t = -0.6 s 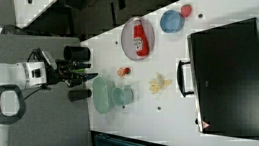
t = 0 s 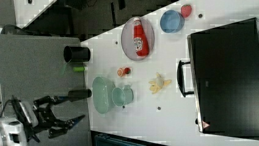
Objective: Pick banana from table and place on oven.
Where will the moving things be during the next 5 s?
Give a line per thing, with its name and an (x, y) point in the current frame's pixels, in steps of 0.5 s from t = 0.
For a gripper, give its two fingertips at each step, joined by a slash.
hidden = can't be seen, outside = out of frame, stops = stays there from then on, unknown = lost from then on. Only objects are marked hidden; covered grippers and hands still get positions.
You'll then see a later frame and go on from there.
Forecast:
plush peeled banana: (159, 83) (159, 83) (159, 83) (158, 83) (151, 82) (145, 80) (117, 74) (103, 71) (150, 78) (198, 86) (216, 83)
robot gripper: (71, 98)/(85, 116) (100, 92)/(112, 108) (129, 86)/(139, 101) (154, 81)/(162, 94) (149, 82)/(156, 90) (144, 82)/(150, 86) (116, 77)/(122, 81) (103, 74)/(110, 79) (148, 83)/(157, 87) (194, 91)/(204, 96) (199, 89)/(214, 95)

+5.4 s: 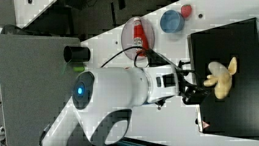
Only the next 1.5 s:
robot gripper: (191, 85)/(211, 92) (150, 83)/(165, 94) (110, 81)/(119, 95) (74, 79)/(79, 97)

